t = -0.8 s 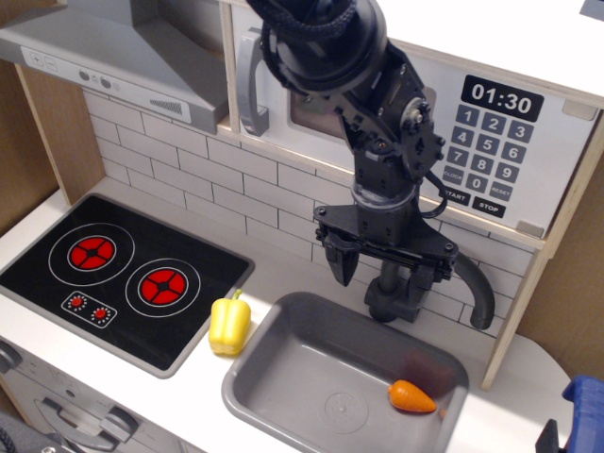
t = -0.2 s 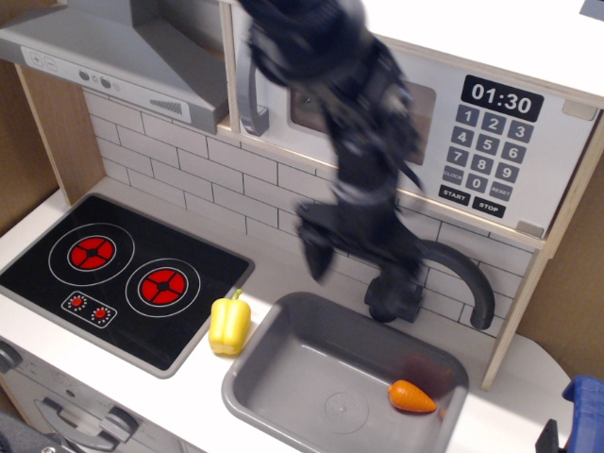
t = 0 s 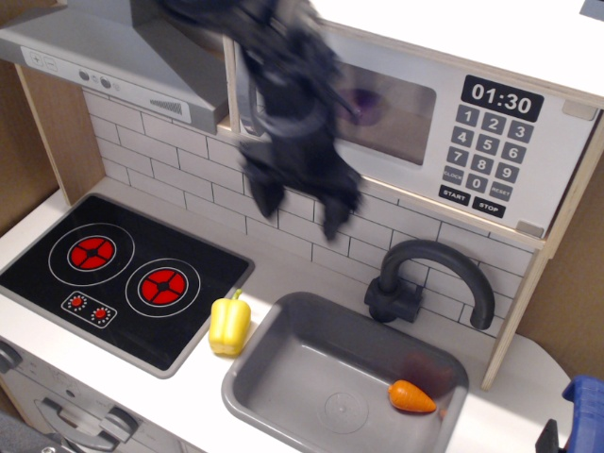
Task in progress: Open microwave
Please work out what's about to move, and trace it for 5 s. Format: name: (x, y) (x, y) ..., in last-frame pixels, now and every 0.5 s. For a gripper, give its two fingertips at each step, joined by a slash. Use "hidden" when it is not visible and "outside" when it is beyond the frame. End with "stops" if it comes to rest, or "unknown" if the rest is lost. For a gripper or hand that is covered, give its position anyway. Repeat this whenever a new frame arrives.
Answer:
white microwave door: (397, 121) (397, 121) (397, 121) (397, 121) (397, 121) (394, 128) (388, 139) (382, 151) (378, 158) (382, 197) (417, 269)
black robot gripper: (267, 216)/(331, 238) (228, 151)/(289, 172) (205, 101)/(263, 121) (209, 77)/(262, 92) (223, 80)/(256, 90) (207, 91)/(238, 100) (168, 103)/(211, 114) (129, 115)/(184, 128) (134, 131)/(196, 147) (205, 206)/(271, 224) (277, 306)/(346, 328)

